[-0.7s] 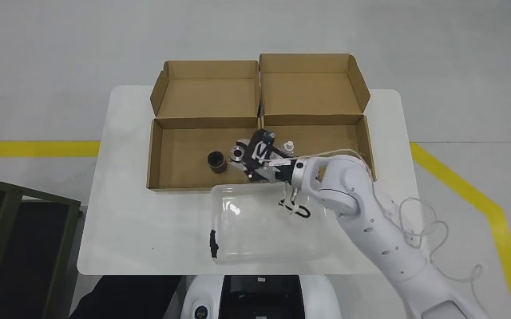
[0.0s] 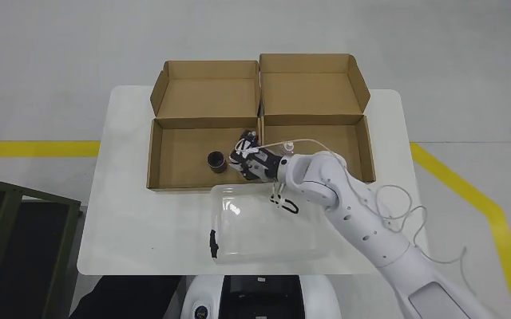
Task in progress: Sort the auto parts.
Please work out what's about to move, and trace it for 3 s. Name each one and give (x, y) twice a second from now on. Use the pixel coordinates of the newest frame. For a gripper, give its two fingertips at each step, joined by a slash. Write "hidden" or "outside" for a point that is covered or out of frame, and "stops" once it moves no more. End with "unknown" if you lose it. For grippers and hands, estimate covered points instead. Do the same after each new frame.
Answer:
robot's right gripper: (231, 163)/(237, 152) (230, 163)/(236, 153) (229, 167)/(238, 152) (220, 172)/(239, 139) (224, 163)/(256, 113) (278, 167)/(323, 124) (325, 190)/(376, 156)

